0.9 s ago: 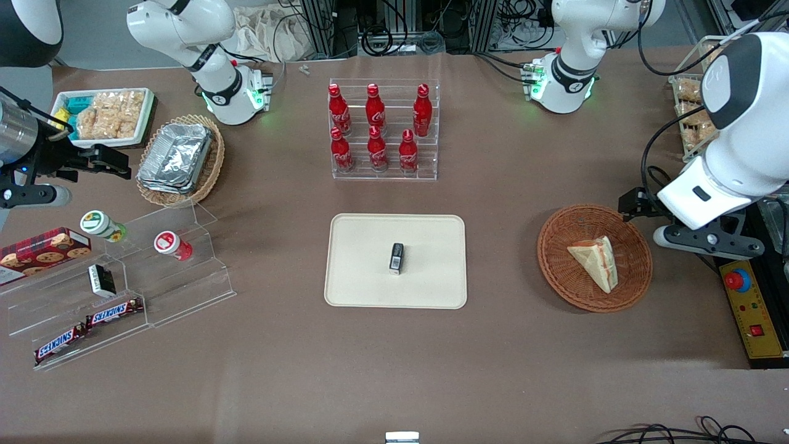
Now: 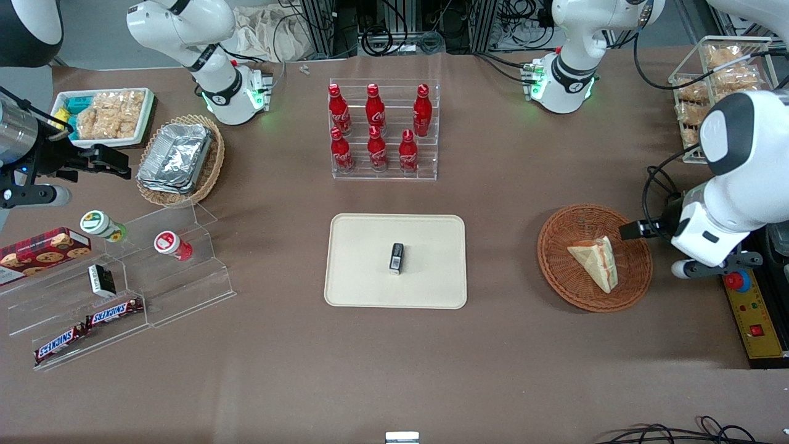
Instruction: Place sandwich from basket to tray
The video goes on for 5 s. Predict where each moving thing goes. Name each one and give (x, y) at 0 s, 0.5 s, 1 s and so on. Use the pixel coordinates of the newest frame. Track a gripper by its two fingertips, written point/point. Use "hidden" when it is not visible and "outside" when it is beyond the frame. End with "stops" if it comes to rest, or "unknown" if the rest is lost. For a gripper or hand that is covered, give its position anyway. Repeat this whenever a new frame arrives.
right gripper: (672, 249)/(699, 249) (640, 262)/(660, 252) (619, 269)/(636, 254) (606, 272)/(623, 255) (597, 274)/(612, 258) (582, 273)/(595, 260) (537, 269)/(552, 261) (492, 266)/(509, 261) (457, 264)/(475, 262) (454, 263)/(473, 261) (502, 257)/(526, 255)

